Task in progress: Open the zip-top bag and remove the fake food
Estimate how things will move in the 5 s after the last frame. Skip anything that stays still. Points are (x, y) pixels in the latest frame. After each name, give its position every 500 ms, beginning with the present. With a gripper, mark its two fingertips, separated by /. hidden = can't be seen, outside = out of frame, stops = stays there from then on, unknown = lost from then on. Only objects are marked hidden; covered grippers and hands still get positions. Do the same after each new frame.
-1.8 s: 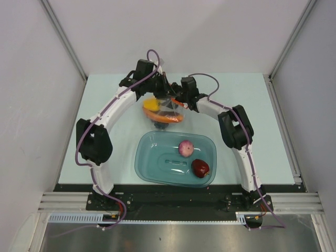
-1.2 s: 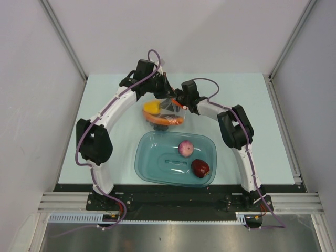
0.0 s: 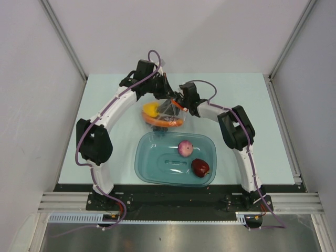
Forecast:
clear zip-top bag with orange zipper: (164, 112) (164, 112) (164, 111) (164, 109) (165, 107) (168, 103) (168, 103) (168, 103) (168, 104) (168, 105) (169, 106)
yellow bell pepper: (151, 109) (151, 109) (158, 103) (169, 96) (182, 96) (182, 138) (183, 171) (182, 175) stops
orange and dark red papaya slice: (162, 120) (162, 120) (162, 118) (161, 116) (162, 114) (165, 110) (165, 110) (165, 110) stops
bunch of dark grapes: (160, 127) (160, 127) (160, 126) (160, 125) (161, 123) (164, 120) stops
robot's left gripper: (176, 97)/(176, 97) (176, 97)/(176, 97) (175, 96)/(175, 96) (170, 94)/(170, 94) (168, 88)/(168, 88) (169, 87)/(169, 87) (169, 87)/(169, 87) (169, 90)/(169, 90) (169, 91)/(169, 91) (172, 92)/(172, 92) (175, 92)/(175, 92)
robot's right gripper: (158, 109)/(160, 112) (156, 112)/(157, 113) (165, 108)/(165, 108) (178, 101)/(178, 101) (190, 98)/(190, 98) (187, 156)/(187, 156) (190, 172)/(191, 171) (186, 155)/(197, 153) (187, 95)/(194, 98) (177, 93)/(182, 95) (175, 110)/(181, 110)

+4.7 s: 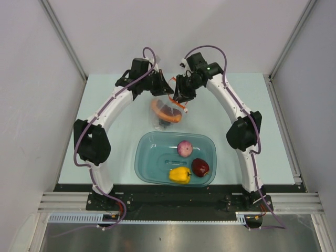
orange and dark red papaya slice: (166, 111) (167, 112) (167, 113) (164, 112) (163, 110) (164, 107) (171, 106) (177, 106) (178, 112) (171, 135) (164, 158)
bunch of dark grapes: (164, 121) (162, 121) (159, 121) (155, 118) (154, 113) (156, 109) (161, 109) stops
robot's left gripper: (174, 92)/(174, 92) (176, 93)/(176, 93) (180, 97)/(180, 97) (180, 97)/(180, 97) (181, 97)/(181, 97) (181, 97)/(181, 97) (179, 96)/(179, 96) (176, 98)/(176, 98) (173, 97)/(173, 97) (168, 94)/(168, 94) (167, 95)/(167, 95)
robot's right gripper: (174, 102)/(178, 102) (176, 115)/(184, 117) (171, 120)/(178, 125) (168, 116)/(174, 122) (165, 115)/(170, 121) (168, 112)/(168, 112) (178, 109)/(178, 109) (186, 109)/(186, 109) (187, 112)/(187, 112) (185, 138)/(185, 138) (179, 151)/(179, 151)

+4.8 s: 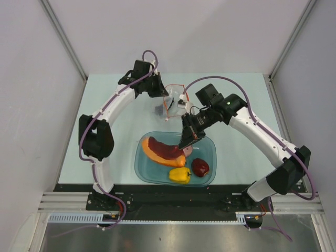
clear zip-top bag with orange zipper: (171, 102) (171, 102) (171, 102) (171, 103) (171, 104) (174, 106) (179, 108) (182, 111) (186, 112) (190, 114) (192, 115)
orange and dark red papaya slice: (163, 152) (165, 165) (163, 164) (170, 159) stops
bunch of dark grapes: (162, 109) (162, 109) (162, 109) (162, 109) (162, 109) (165, 111) (171, 114) (174, 118) (178, 122) (182, 125) (181, 125)
robot's left gripper: (168, 94)/(168, 94) (167, 93)/(167, 93) (167, 95)/(167, 95) (167, 96)/(167, 96) (169, 96)/(169, 96) (176, 97)/(176, 97) (185, 97)/(185, 97) (197, 99)/(197, 99) (199, 98)/(199, 98) (206, 101)/(206, 101) (207, 105)/(207, 105)
robot's right gripper: (180, 148)/(180, 148) (176, 155)/(176, 155) (177, 158)/(177, 158) (185, 151)/(186, 150) (185, 136)/(194, 133) (180, 106)/(186, 107) (178, 105)/(181, 108) (178, 110)/(183, 115) (178, 111)/(185, 115) (186, 127)/(194, 129) (187, 130)/(191, 132)

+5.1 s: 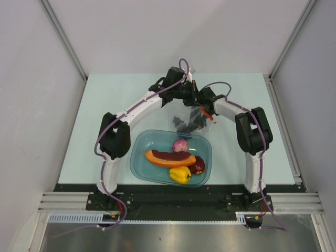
clear zip-top bag with orange zipper: (192, 115) (194, 113) (198, 111) (203, 109) (201, 108) (196, 105) (187, 98) (184, 96) stops
bunch of dark grapes: (181, 125) (184, 125) (190, 125) (198, 119) (199, 108) (192, 112) (178, 142) (167, 149) (164, 157) (159, 164) (157, 169)
robot's left gripper: (207, 105)/(207, 105) (206, 106)/(206, 106) (203, 100)/(203, 100) (196, 107)/(196, 107) (191, 107)/(191, 107) (188, 104)/(188, 104) (174, 95)/(174, 95) stops
robot's right gripper: (187, 130)/(189, 131) (188, 129)/(188, 129) (193, 119)/(193, 119) (200, 108)/(200, 108) (203, 88)/(203, 88) (205, 79)/(205, 79) (180, 110)/(180, 110) (170, 136)/(170, 136) (163, 146)/(163, 146) (156, 153)/(156, 153) (146, 156)/(147, 155)

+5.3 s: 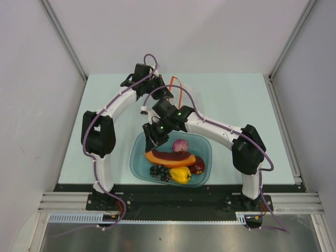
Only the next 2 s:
clear zip-top bag with orange zipper: (186, 95) (185, 94) (180, 90) (175, 93) (173, 98)
robot's left gripper: (172, 96)/(172, 96) (173, 95)/(173, 95) (168, 91)/(168, 91) (139, 93)/(154, 87) (150, 113)/(167, 112)
robot's right gripper: (147, 151)/(151, 149) (166, 140)/(173, 137) (194, 117)/(205, 119) (194, 115)/(210, 119) (207, 126)/(223, 133)

